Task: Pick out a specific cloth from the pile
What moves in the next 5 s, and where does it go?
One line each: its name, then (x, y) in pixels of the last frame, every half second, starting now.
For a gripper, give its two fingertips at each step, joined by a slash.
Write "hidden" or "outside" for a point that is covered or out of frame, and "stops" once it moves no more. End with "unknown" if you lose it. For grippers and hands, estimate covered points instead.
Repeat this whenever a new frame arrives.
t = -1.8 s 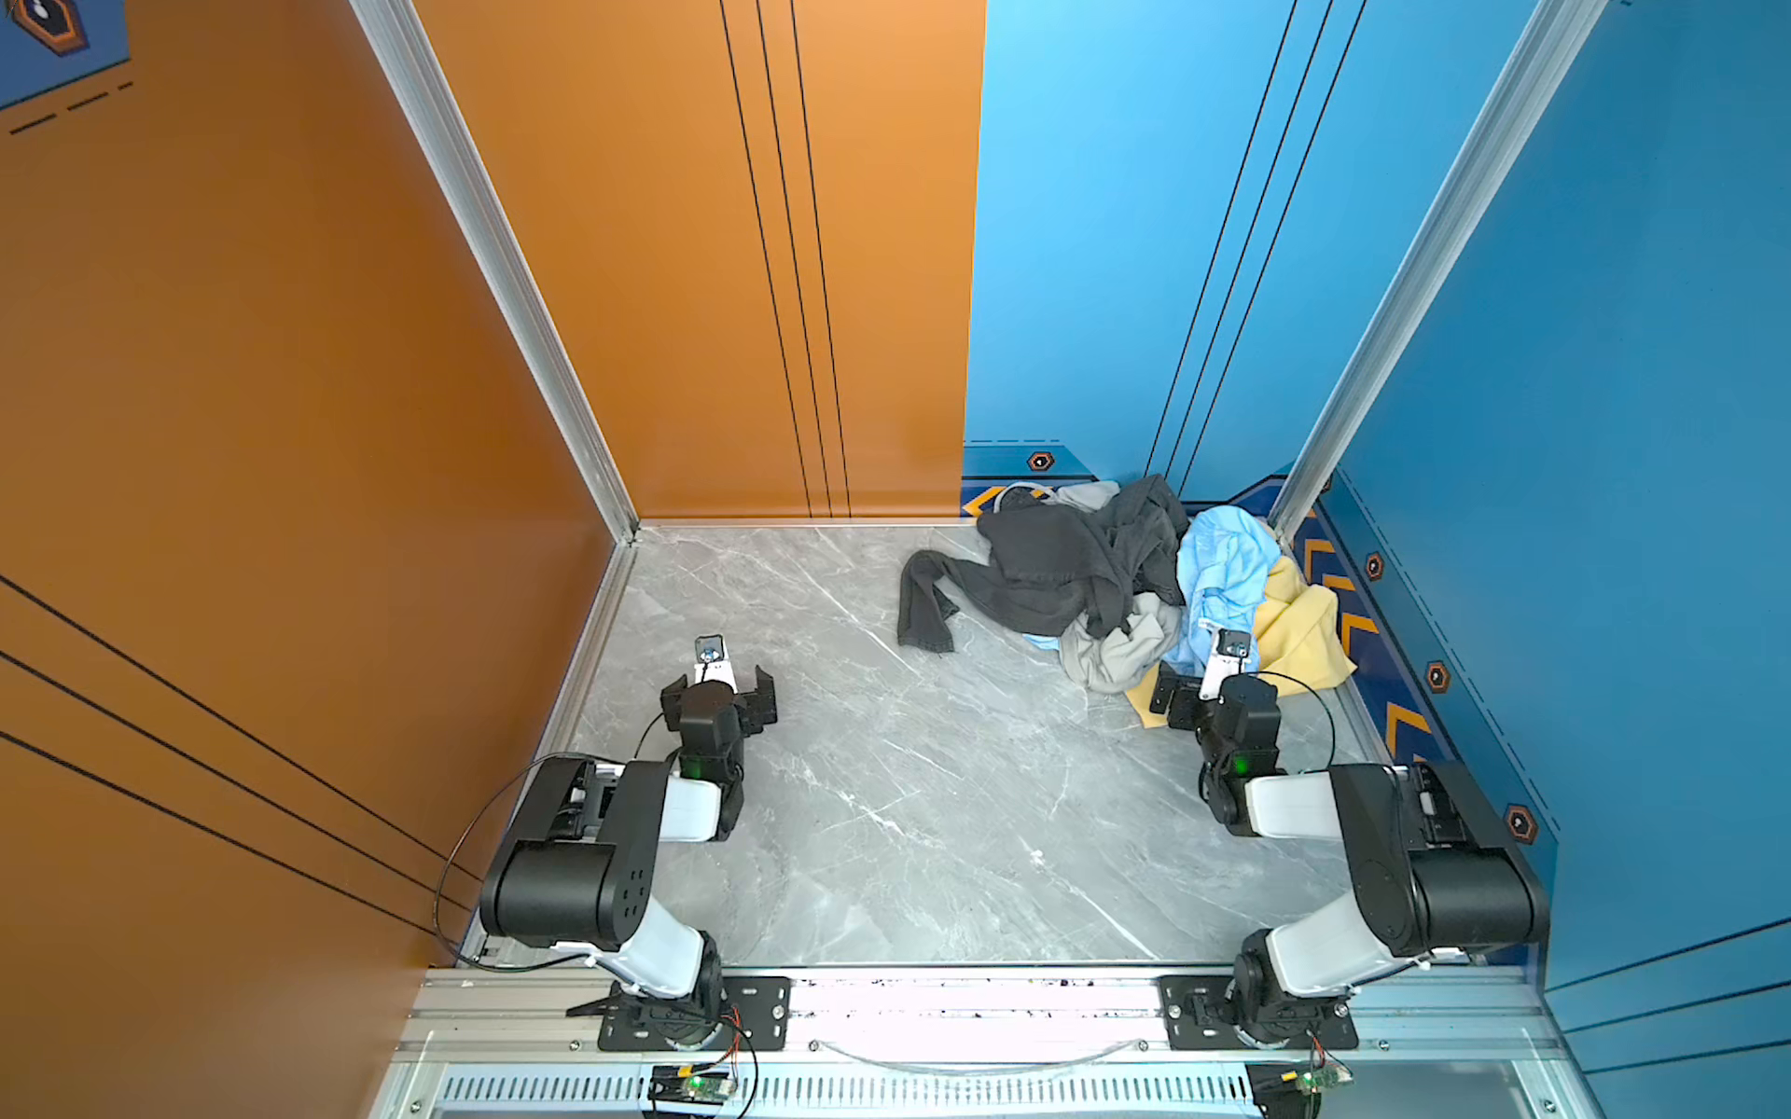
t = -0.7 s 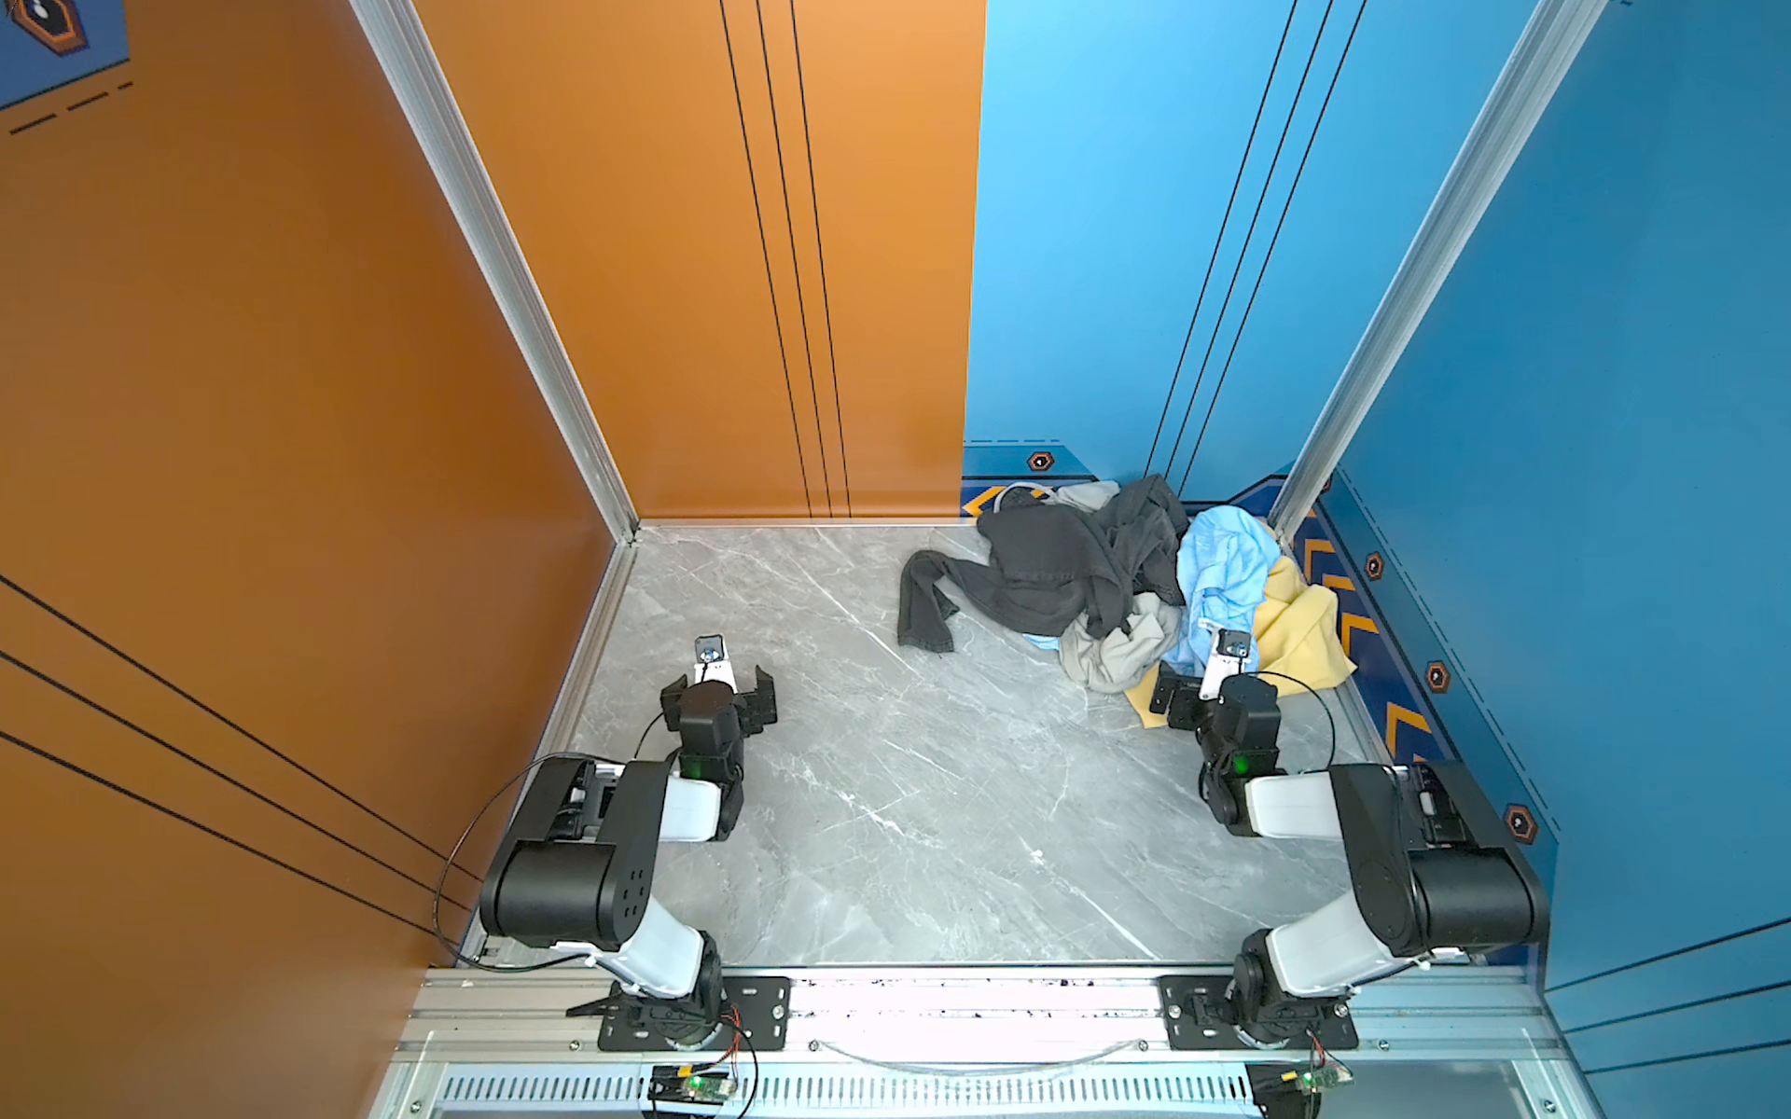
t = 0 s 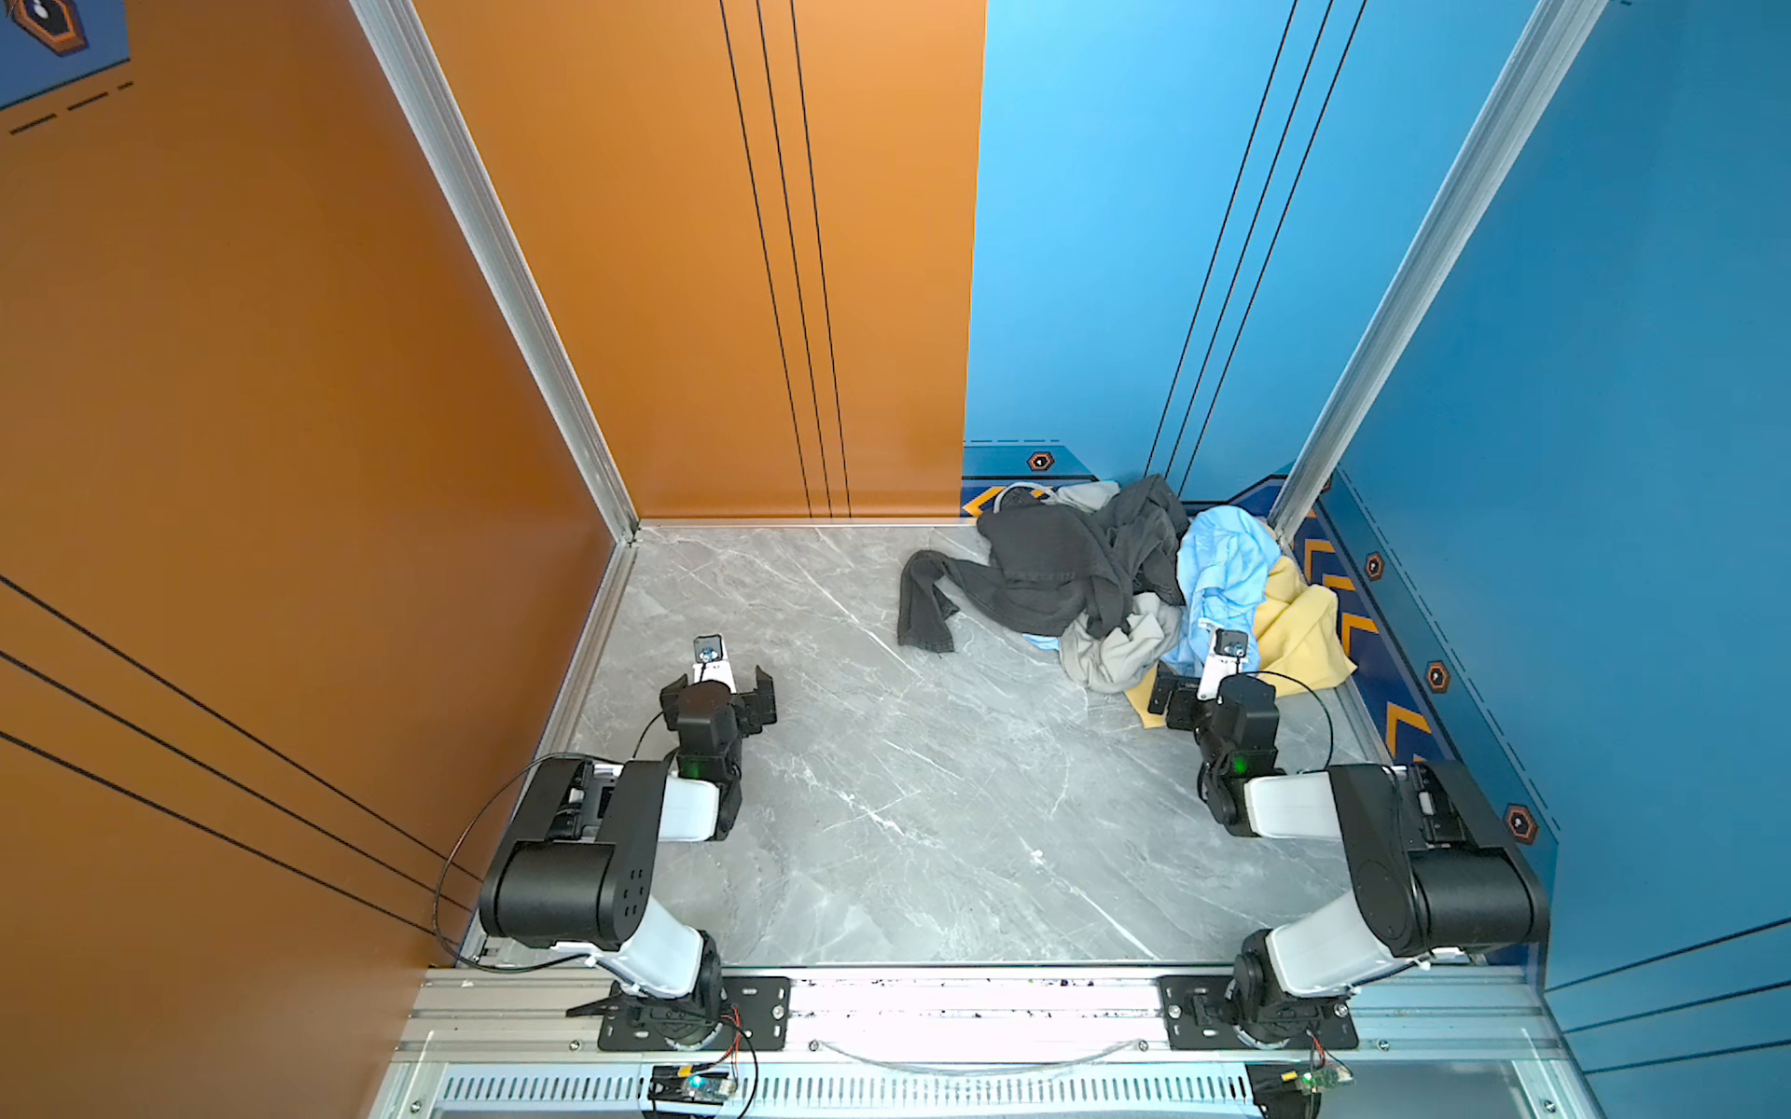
light grey cloth: (1119, 638) (1119, 638) (1119, 638) (1119, 638) (1119, 638) (1119, 638) (1119, 638) (1119, 638) (1118, 638) (1120, 623) (1139, 575)
robot's left gripper: (689, 679)/(756, 672) (681, 652)/(750, 645) (707, 601)/(778, 601) (742, 566)/(812, 567) (828, 592)/(891, 595) (917, 598)/(972, 631) (930, 596)/(981, 641) (920, 591)/(971, 635) (911, 588)/(963, 630) (904, 585)/(957, 625) (908, 566)/(964, 600)
robot's right gripper: (1161, 666)/(1229, 674) (1164, 654)/(1236, 661) (1171, 621)/(1247, 628) (1172, 572)/(1250, 590) (1166, 602)/(1221, 639) (1150, 635)/(1189, 682) (1146, 644)/(1173, 693) (1122, 640)/(1140, 679) (1121, 663)/(1122, 665) (1166, 569)/(1167, 571) (1229, 424)/(1230, 426)

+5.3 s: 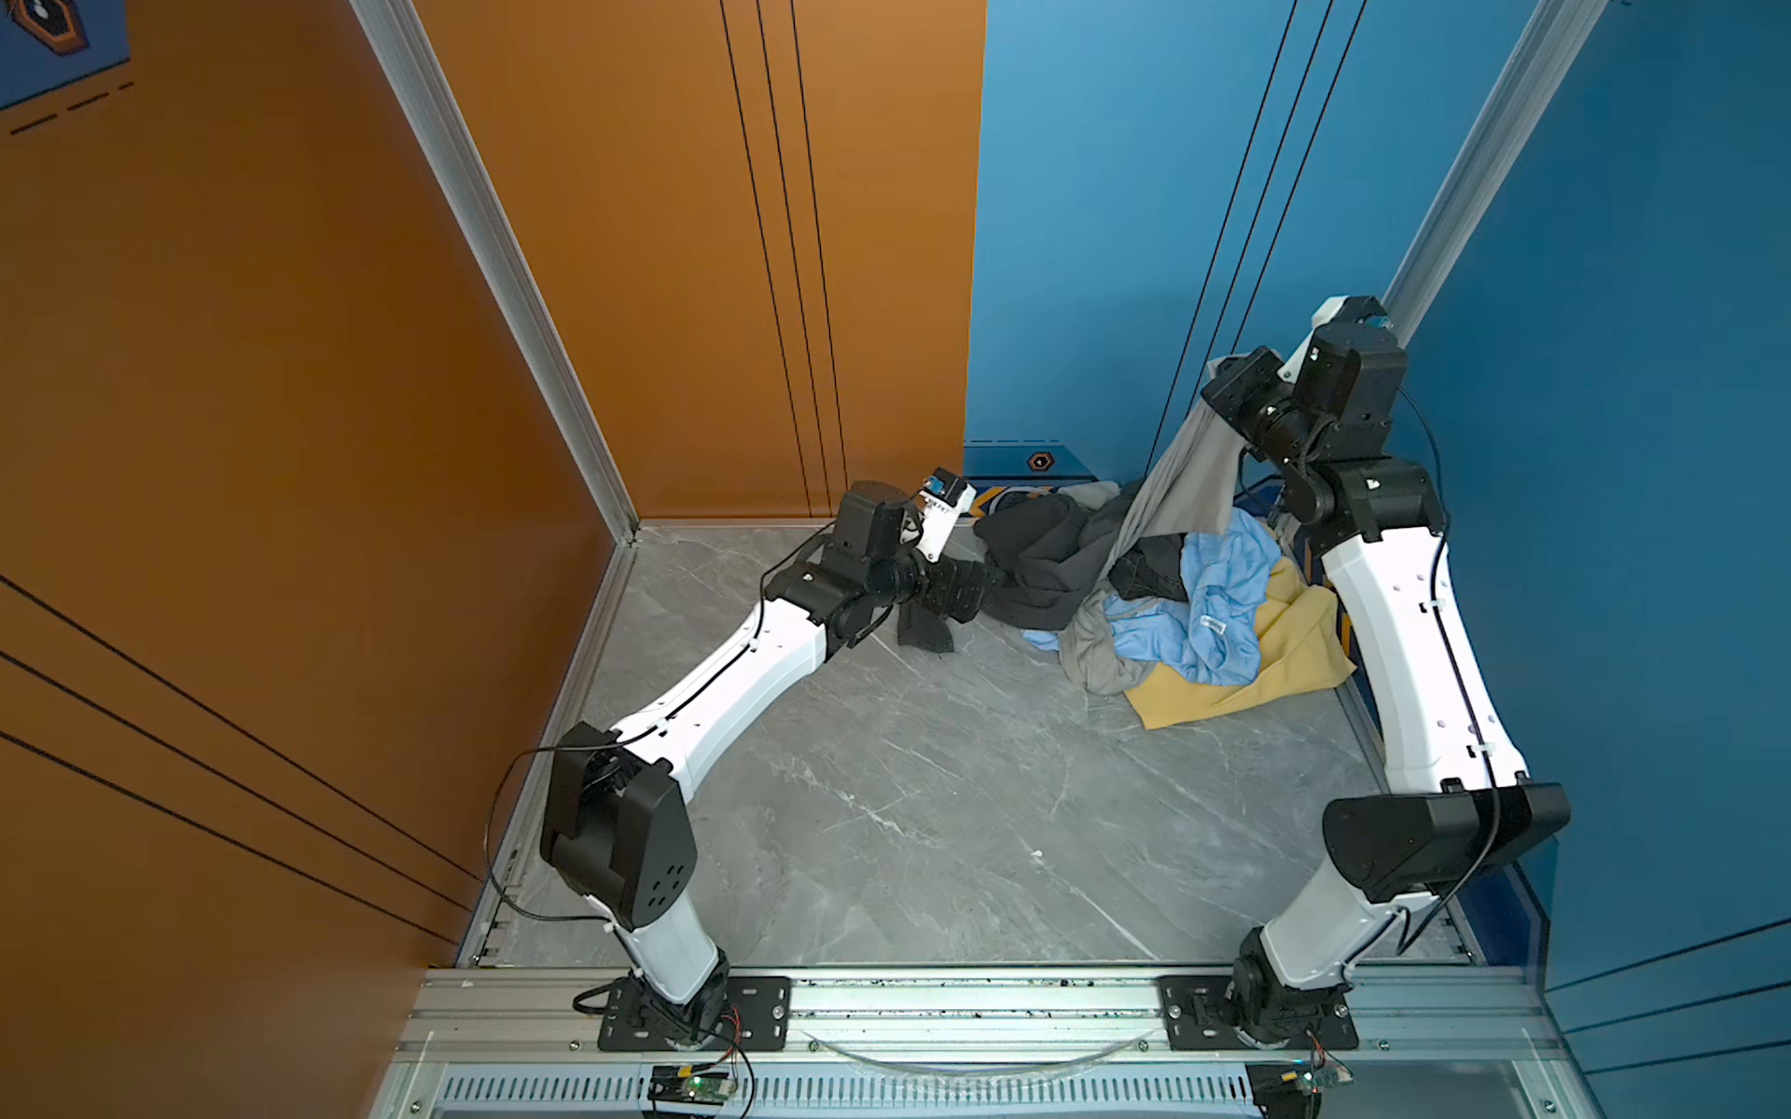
light grey cloth: (1156, 537) (1168, 500) (1178, 504) (1176, 559) (1164, 578) (1141, 572) (1124, 548) (1119, 514) (1121, 505) (1131, 470) (1150, 412)
robot's left gripper: (945, 545)/(1001, 578) (1048, 514)/(1102, 553) (1135, 505)/(1156, 517) (1150, 534)/(1153, 536) (1175, 504)/(1177, 506) (1184, 444)/(1187, 445) (1170, 434)/(1172, 436) (1161, 403)/(1164, 404) (1148, 422)/(1151, 423) (1050, 433)/(1098, 453) (1037, 442)/(1093, 466)
robot's right gripper: (1226, 364)/(1228, 365) (1217, 315)/(1218, 316) (1248, 355)/(1249, 356) (1248, 477)/(1249, 478) (1242, 535)/(1242, 536) (1173, 545)/(1195, 561) (1097, 559)/(1141, 551) (1091, 508)/(1138, 500) (1123, 451)/(1125, 450) (1159, 356)/(1161, 357) (1186, 271)/(1189, 272)

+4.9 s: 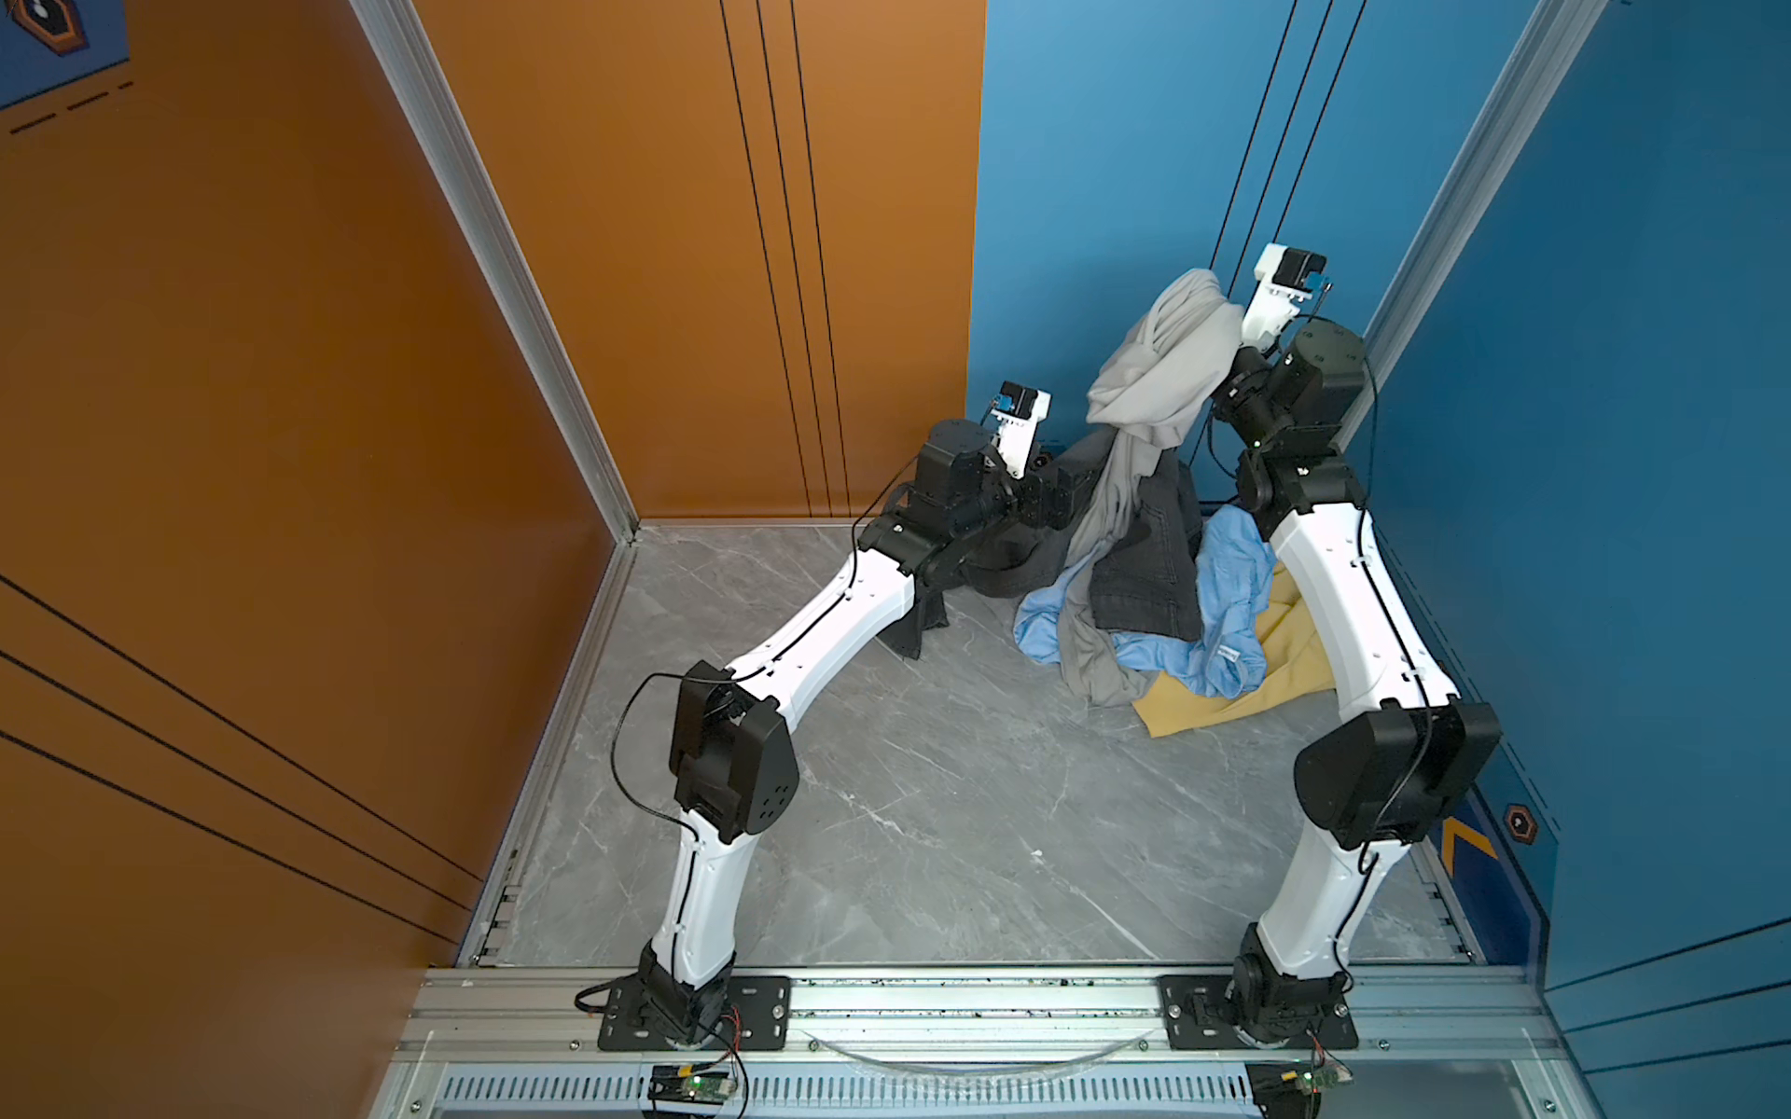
light grey cloth: (1145, 428) (1151, 394) (1127, 410) (1135, 437) (1126, 494) (1092, 504) (1050, 514) (1007, 536) (989, 561) (993, 570) (987, 594)
robot's left gripper: (1039, 448)/(1094, 471) (1041, 443)/(1095, 467) (1093, 466)/(1142, 496) (1128, 497)/(1129, 497) (1137, 440)/(1139, 440) (1135, 387)/(1136, 387) (1089, 368)/(1090, 369) (1032, 339)/(1033, 340) (1006, 357)/(1007, 357) (988, 366)/(990, 367) (977, 391)/(979, 392)
robot's right gripper: (1176, 297)/(1179, 298) (1195, 236)/(1198, 237) (1140, 286)/(1143, 287) (1148, 321)/(1150, 322) (1160, 414)/(1162, 415) (1116, 435)/(1118, 435) (1052, 476)/(1054, 475) (1020, 532)/(1039, 524) (1004, 586)/(1052, 553) (1028, 593)/(1076, 566) (1009, 614)/(1066, 568)

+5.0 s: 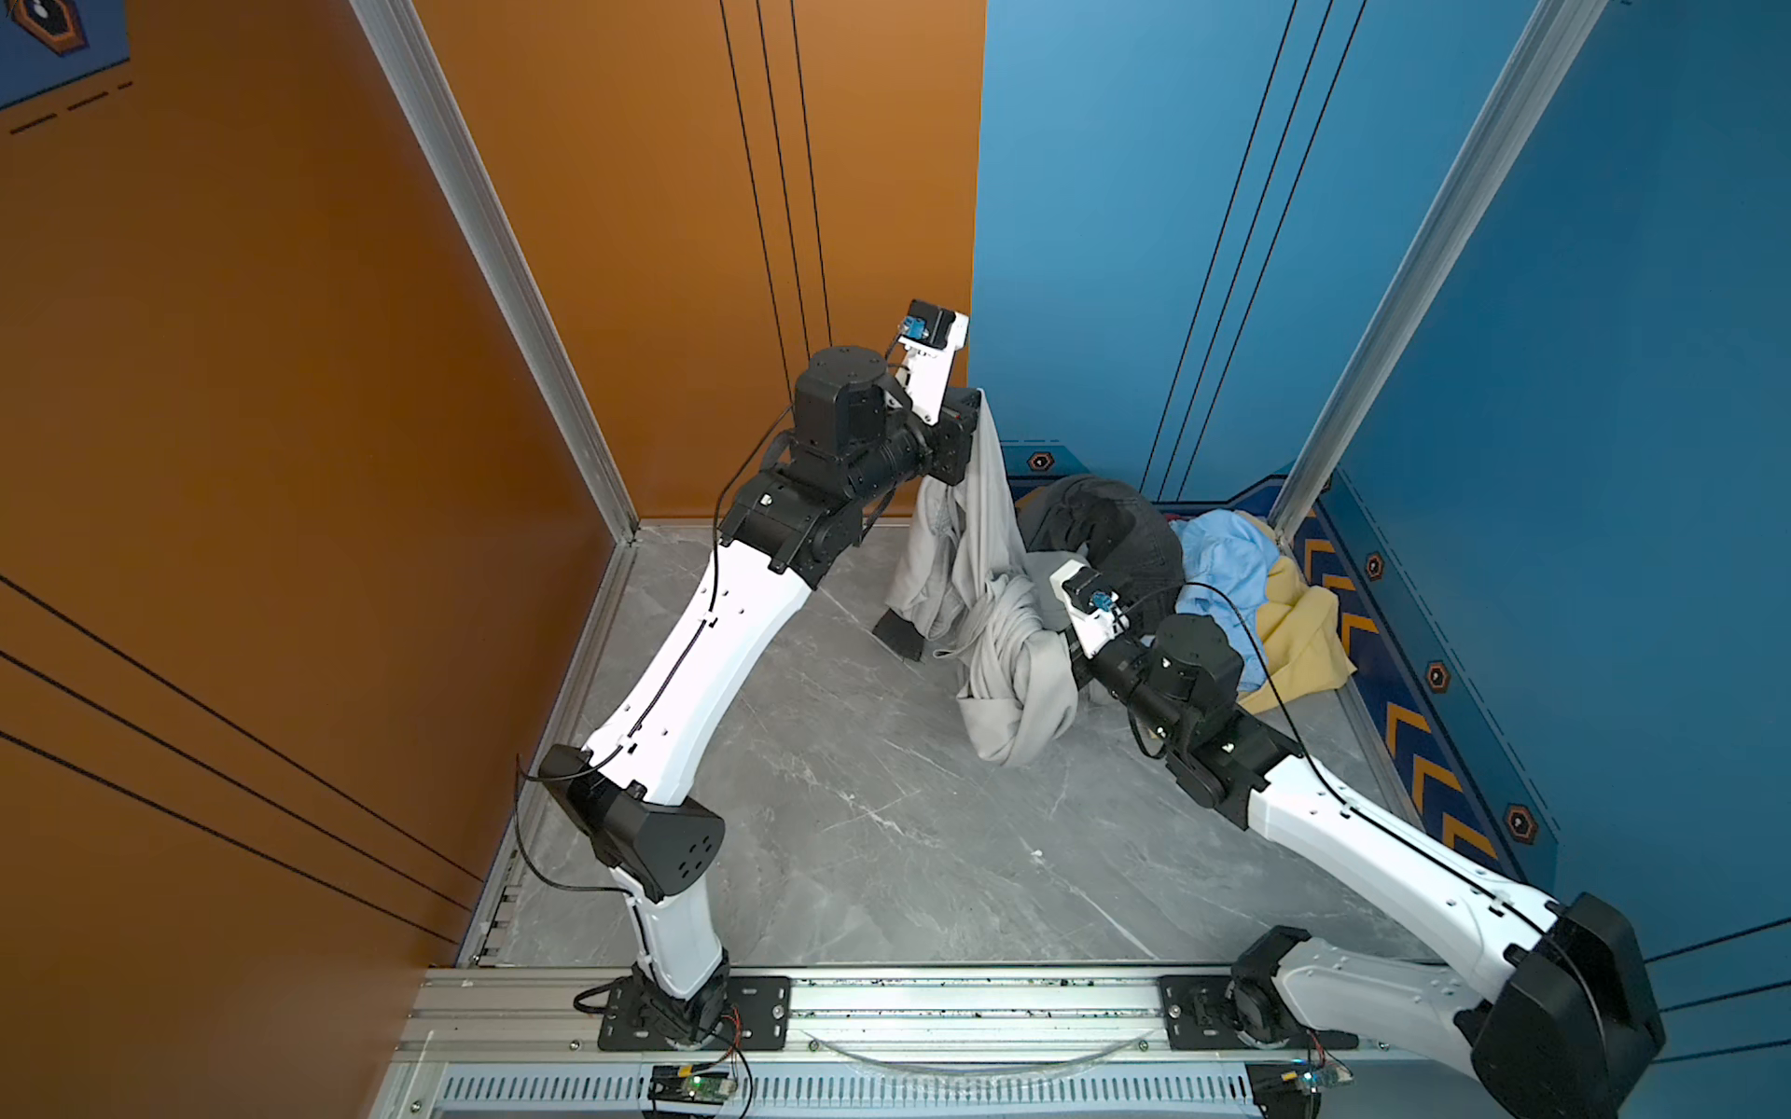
light grey cloth: (985, 599) (988, 593) (966, 559) (957, 548) (943, 528) (803, 582) (703, 682) (753, 720) (773, 737) stops
robot's left gripper: (976, 395)/(977, 396) (966, 425)/(967, 425) (977, 383)/(978, 384) (963, 374)/(964, 375) (867, 420)/(869, 420) (732, 435)/(733, 435) (666, 550)/(668, 549) (710, 682)/(711, 682) (678, 700)/(724, 671) (692, 672)/(741, 643) (736, 682)/(798, 671)
robot's right gripper: (1012, 617)/(1070, 570) (1025, 577)/(1087, 532) (999, 625)/(1047, 593) (1004, 534)/(1006, 534) (986, 393)/(988, 392) (772, 397)/(774, 396) (676, 552)/(678, 550) (784, 655)/(786, 654) (784, 691)/(804, 683) (814, 694)/(841, 682) (885, 634)/(916, 626)

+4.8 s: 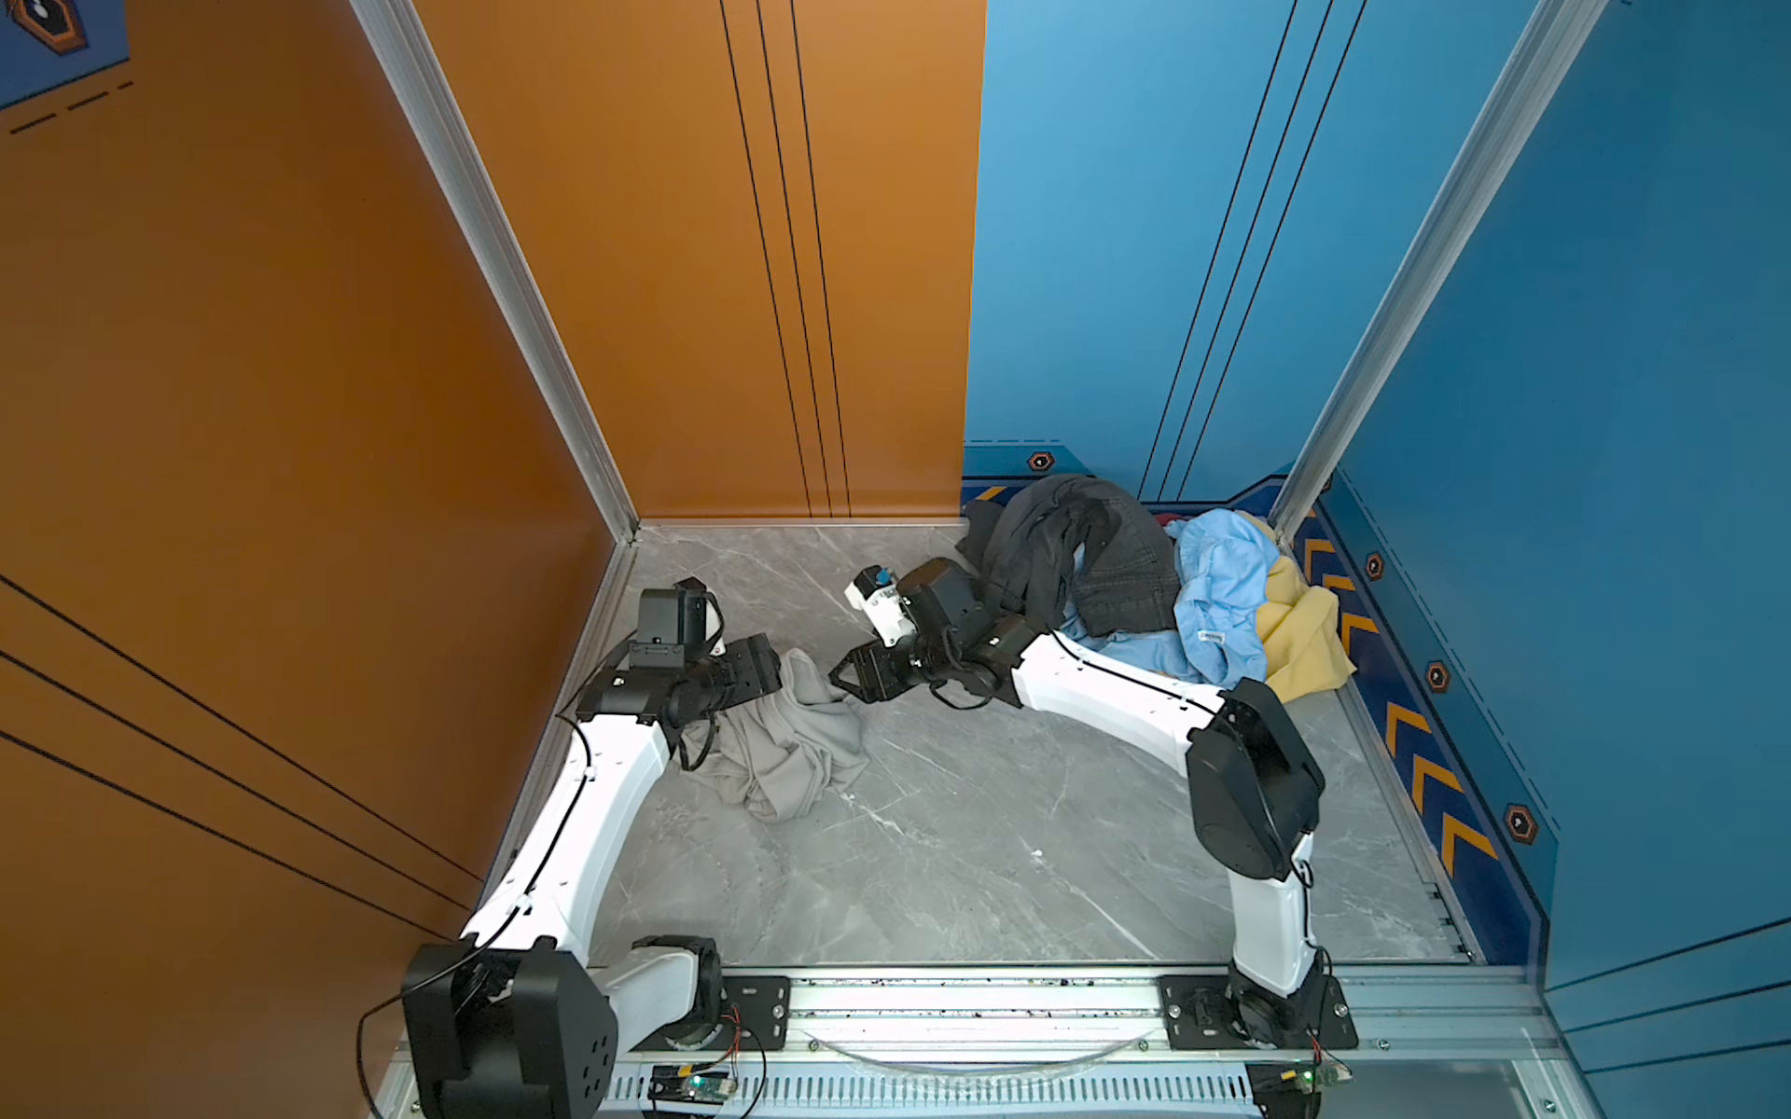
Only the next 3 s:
light grey cloth: (775, 739) (777, 737) (781, 719) (744, 646) (722, 610) stops
robot's left gripper: (721, 682)/(777, 662) (750, 720)/(812, 709) (727, 758)/(783, 726) (745, 686)/(773, 639) (743, 651)/(740, 601) (738, 581)/(772, 527) (681, 646)/(748, 627)
robot's right gripper: (833, 677)/(861, 664) (942, 595)/(975, 591) (965, 588)/(1001, 586) (999, 572)/(1035, 574) (1017, 579)/(1055, 581) (1045, 597)/(1105, 591) (1150, 684)/(1220, 687)

